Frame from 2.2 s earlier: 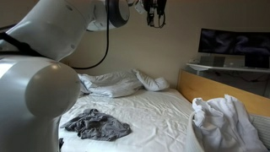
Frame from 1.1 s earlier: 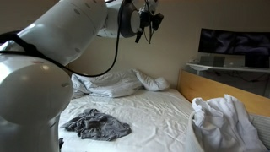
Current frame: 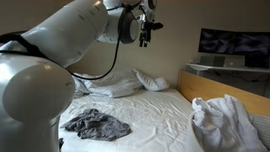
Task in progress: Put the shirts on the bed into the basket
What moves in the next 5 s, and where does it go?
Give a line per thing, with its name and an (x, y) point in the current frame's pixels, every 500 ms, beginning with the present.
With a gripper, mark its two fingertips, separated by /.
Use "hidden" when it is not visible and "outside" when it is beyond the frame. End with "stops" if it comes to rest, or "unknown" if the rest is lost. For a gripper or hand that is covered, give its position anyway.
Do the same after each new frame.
gripper: (141, 47)/(145, 47) (141, 48)/(145, 48) (131, 64)/(135, 63) (114, 78)/(120, 76) (102, 84)/(111, 81) (103, 85)/(112, 82) (93, 92)/(103, 89) (72, 107)/(82, 102) (72, 109)/(81, 102) (70, 109)/(78, 106) (78, 111)/(84, 112)

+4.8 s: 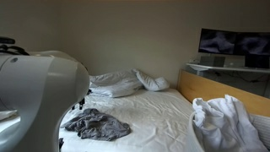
dark gray shirt: (97, 125) (97, 126) (98, 126) (98, 126) (98, 126) (98, 126) (100, 123) (101, 119) (104, 112) (106, 101) (115, 89)
gripper: (74, 109)/(81, 109) (84, 112)/(90, 114) (91, 111)/(96, 111) (91, 118)/(97, 117) (86, 125)/(93, 123) (79, 134)/(85, 133) (82, 136)/(84, 135) (87, 126)/(87, 126) (95, 104)/(95, 104) (103, 88)/(103, 88) (104, 89)/(104, 89)

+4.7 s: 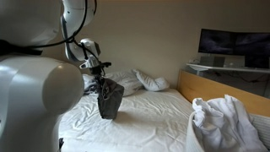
dark gray shirt: (108, 95) (121, 84) (135, 71) (140, 67) (146, 65) (157, 60) (193, 49) (216, 41) (230, 41) (249, 45) (256, 62)
gripper: (102, 90)/(102, 90) (112, 80)/(113, 80) (132, 62)/(132, 62) (136, 59)/(136, 59) (135, 58)/(135, 58) (145, 50)/(145, 50) (181, 36)/(181, 35) (210, 17)/(210, 17) (221, 14)/(222, 13) outside outside

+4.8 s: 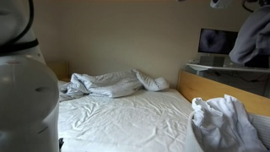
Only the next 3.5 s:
dark gray shirt: (261, 47) (250, 84) (239, 121) (234, 136) stops
gripper: outside outside outside outside (236, 39)/(237, 32) (201, 39)/(206, 30) (193, 31)/(205, 18) (193, 22)/(210, 10)

